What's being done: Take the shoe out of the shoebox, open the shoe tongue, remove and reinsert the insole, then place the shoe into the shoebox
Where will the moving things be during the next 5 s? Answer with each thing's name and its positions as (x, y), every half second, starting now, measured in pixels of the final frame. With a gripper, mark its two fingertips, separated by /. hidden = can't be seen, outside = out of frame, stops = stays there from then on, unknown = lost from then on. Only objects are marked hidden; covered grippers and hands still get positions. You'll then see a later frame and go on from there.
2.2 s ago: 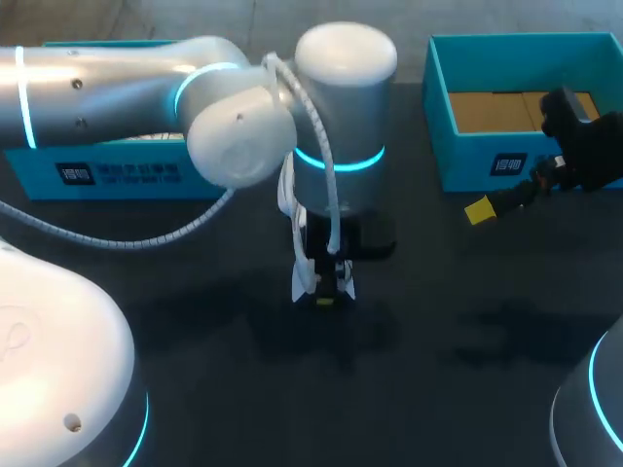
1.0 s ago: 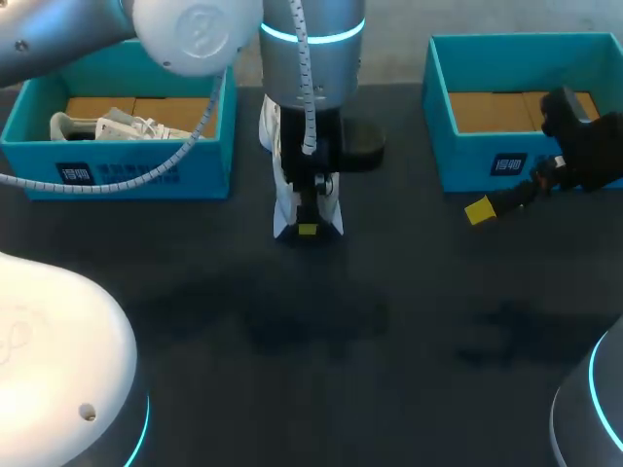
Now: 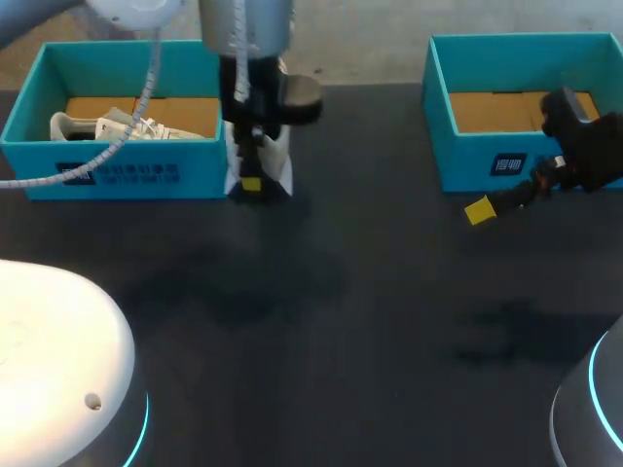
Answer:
beige and white sneaker: (259, 121) (216, 90) (164, 66) (113, 50) (83, 37) (77, 28) (79, 21) (82, 21) (85, 21) (92, 18) (99, 21)
robot's left gripper: (254, 182)/(253, 189) (202, 148)/(201, 154) (143, 122)/(140, 127) (91, 99)/(88, 103) (63, 86)/(60, 91) (60, 72)/(58, 76) (63, 65)/(61, 69) (60, 63)/(57, 66) (60, 63)/(57, 66) (56, 54)/(51, 58) (33, 45)/(25, 47)

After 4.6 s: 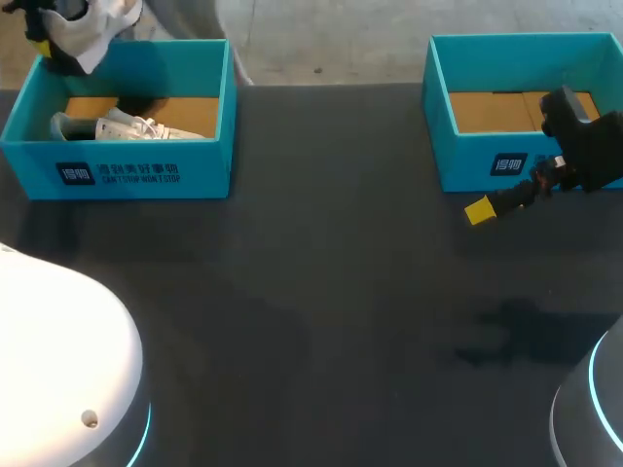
beige and white sneaker: (94, 17) (101, 23) (104, 34) (104, 53) (107, 67) (114, 78) (114, 78) (112, 74) (103, 58) (107, 69) (114, 77)
robot's left gripper: (50, 50)/(45, 53) (32, 45)/(24, 47) (28, 41)/(19, 41) (26, 42)/(18, 39) (29, 49)/(20, 47) (37, 66)/(29, 64) (43, 74)/(35, 73) (40, 69)/(33, 68) (28, 54)/(20, 53) (31, 63)/(23, 62) (40, 77)/(32, 75)

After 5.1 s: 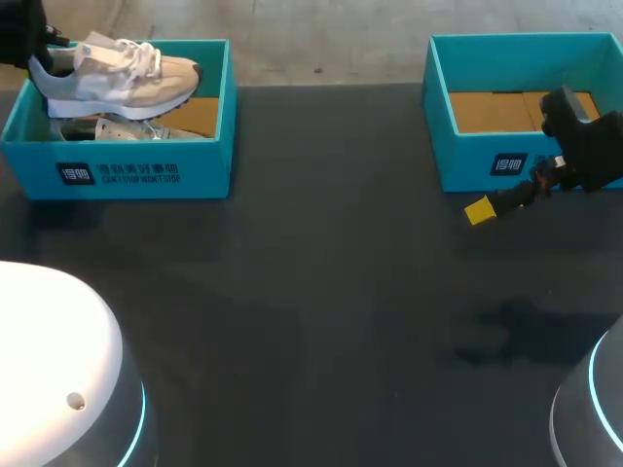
beige and white sneaker: (115, 78) (109, 67) (114, 63) (120, 65) (126, 72) (133, 80) (140, 88) (143, 91) (146, 94) stops
robot's left gripper: (41, 78)/(33, 77) (37, 71)/(29, 70) (40, 62)/(32, 61) (50, 67)/(42, 66) (56, 73)/(48, 72) (66, 80)/(59, 79) (74, 87)/(67, 86) (81, 94)/(74, 94) (84, 98)/(77, 97) (92, 99)/(68, 96) (98, 82)/(56, 80)

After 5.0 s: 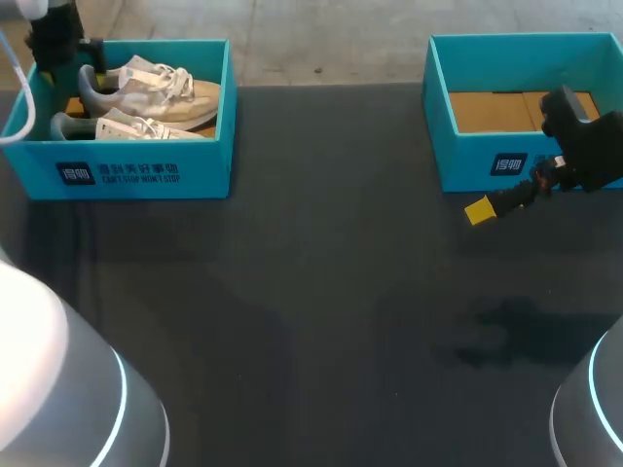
robot's left gripper: (98, 82)/(56, 80) (89, 71)/(46, 70) (78, 70)/(34, 70) (78, 73)/(33, 73) (76, 92)/(31, 92) (72, 113)/(36, 112) (65, 122)/(45, 121) (68, 128)/(49, 127) (66, 134)/(47, 133) (70, 142)/(51, 141) (63, 145)/(52, 144)

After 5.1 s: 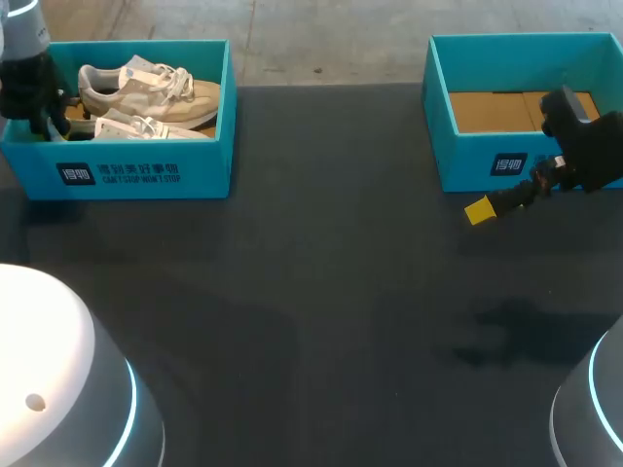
white sneaker with black N logo: (130, 144) (125, 130) (112, 106) (104, 86) (99, 75) (98, 73) (97, 68) (114, 78) (139, 92) (170, 109) (206, 129)
robot's left gripper: (63, 145)/(52, 144) (57, 134)/(50, 133) (45, 114)/(38, 113) (31, 88)/(24, 87) (25, 75)/(19, 74) (25, 75)/(19, 74) (25, 77)/(18, 77) (32, 81)/(24, 80) (55, 100)/(48, 100) (81, 118)/(74, 118) (112, 134)/(104, 134)

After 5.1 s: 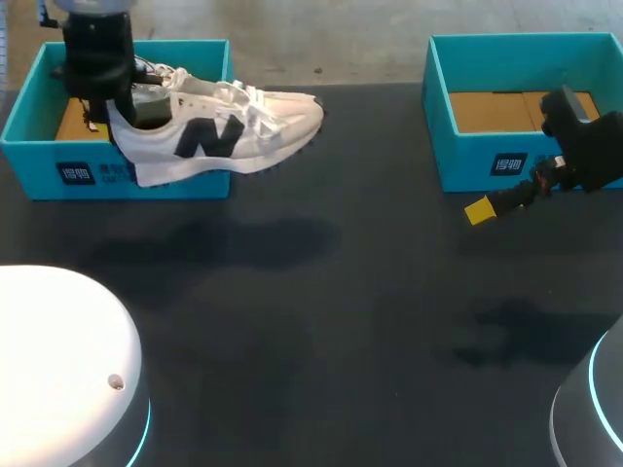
white sneaker with black N logo: (213, 133) (247, 154) (276, 177) (293, 201) (304, 240) (307, 262) (312, 274) stops
robot's left gripper: (119, 138)/(111, 138) (151, 160)/(143, 160) (181, 183)/(173, 182) (195, 199)/(188, 198) (210, 227)/(202, 225) (218, 253)/(211, 251) (227, 264)/(220, 262) (250, 263)/(206, 256) (234, 237)/(180, 248) (216, 217)/(167, 245) (199, 216)/(156, 253)

